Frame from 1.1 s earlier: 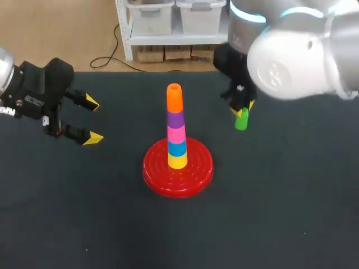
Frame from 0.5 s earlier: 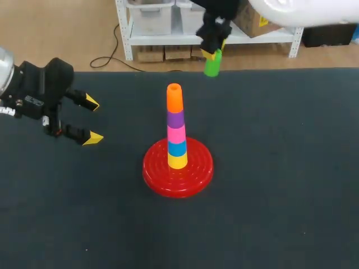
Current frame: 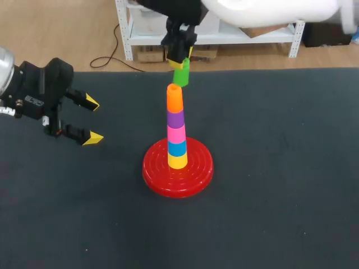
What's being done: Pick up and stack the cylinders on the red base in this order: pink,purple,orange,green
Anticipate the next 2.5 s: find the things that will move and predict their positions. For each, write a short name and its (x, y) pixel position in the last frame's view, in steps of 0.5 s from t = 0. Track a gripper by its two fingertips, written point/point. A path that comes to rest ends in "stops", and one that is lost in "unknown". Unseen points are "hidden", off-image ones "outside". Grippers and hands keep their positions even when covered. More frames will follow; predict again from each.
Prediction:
green cylinder: (181, 72) (177, 77) (176, 80) stops
robot's right gripper: (179, 66)/(184, 58) (173, 72)/(178, 64) (172, 74)/(177, 66) (169, 75)/(174, 67) (169, 74)/(173, 66) (171, 79)/(175, 71)

